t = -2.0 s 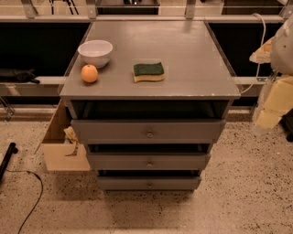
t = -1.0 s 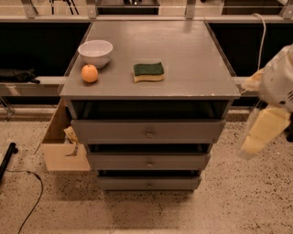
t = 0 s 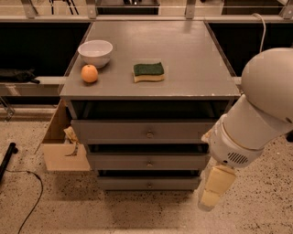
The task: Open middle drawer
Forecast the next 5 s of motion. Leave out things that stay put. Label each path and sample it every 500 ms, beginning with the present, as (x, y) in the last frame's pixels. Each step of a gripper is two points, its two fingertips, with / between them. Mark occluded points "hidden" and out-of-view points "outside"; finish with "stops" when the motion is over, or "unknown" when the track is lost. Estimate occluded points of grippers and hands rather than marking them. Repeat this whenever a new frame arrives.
robot gripper: (205, 208)/(202, 139) (207, 209)/(209, 146) (210, 211)/(215, 153) (213, 210)/(221, 157) (217, 205)/(224, 155) (210, 194)/(223, 145) (204, 182)/(224, 134) (203, 185)/(224, 138) (200, 195)/(223, 148) (201, 204)/(228, 157) (204, 209)/(233, 160)

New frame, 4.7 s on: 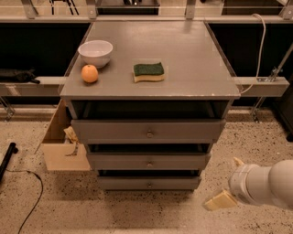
robot gripper: (204, 207)/(234, 159) (203, 210)/(232, 161) (198, 204)/(225, 157) (189, 193)/(216, 149) (180, 182)/(206, 142) (182, 182)/(209, 141) (180, 185)/(208, 145) (176, 189)/(203, 150) (172, 191)/(199, 154) (170, 192)/(195, 156) (169, 191)/(195, 155)

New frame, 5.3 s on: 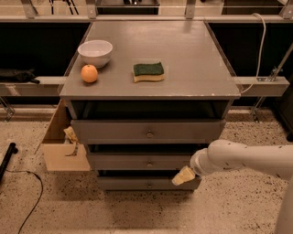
robot gripper: (174, 183)/(197, 150) (174, 183)/(197, 150) (173, 183)/(194, 150) (171, 183)/(190, 149) (170, 185)/(187, 150) (168, 184)/(186, 150) (166, 181)/(185, 148) (164, 178)/(184, 146) (164, 176)/(184, 146) (167, 172)/(186, 144) (169, 165)/(183, 146)

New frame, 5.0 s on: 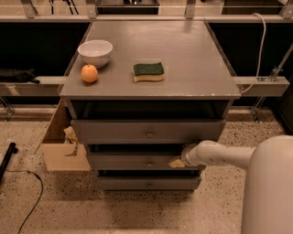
robot gripper: (169, 165)/(183, 146) (171, 161)/(181, 147) (171, 161)/(180, 148) (172, 162)/(181, 149) (173, 163)/(181, 151) (174, 164)/(181, 152) (174, 164)/(181, 151) (174, 166)/(182, 153) stops

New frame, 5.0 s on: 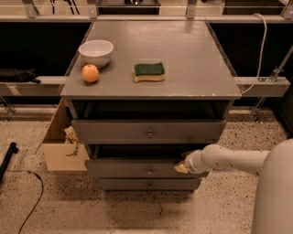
grey drawer with round knob: (149, 161) (149, 162) (149, 163) (148, 165) (147, 166) (147, 168) (148, 170) (148, 170) stops
robot gripper: (174, 167)/(182, 155) (175, 170)/(182, 158) (174, 170)/(182, 158) (175, 174)/(181, 162) (175, 177)/(181, 166) (176, 180)/(181, 170) (177, 184)/(181, 174) (177, 185)/(181, 174) (177, 186)/(182, 176) (178, 188)/(182, 178) (176, 191)/(182, 179)

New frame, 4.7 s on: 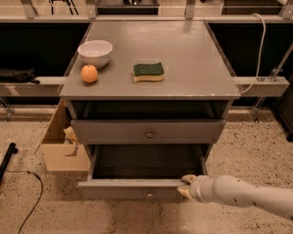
robot gripper: (178, 189)/(182, 179) (176, 193)/(182, 179) (174, 197)/(183, 179) (174, 198)/(184, 179) (178, 194)/(186, 178) (181, 194)/(187, 183) (183, 197)/(186, 187) (183, 197)/(186, 188) (183, 197)/(186, 188) (182, 202)/(189, 185) (177, 217)/(198, 176)

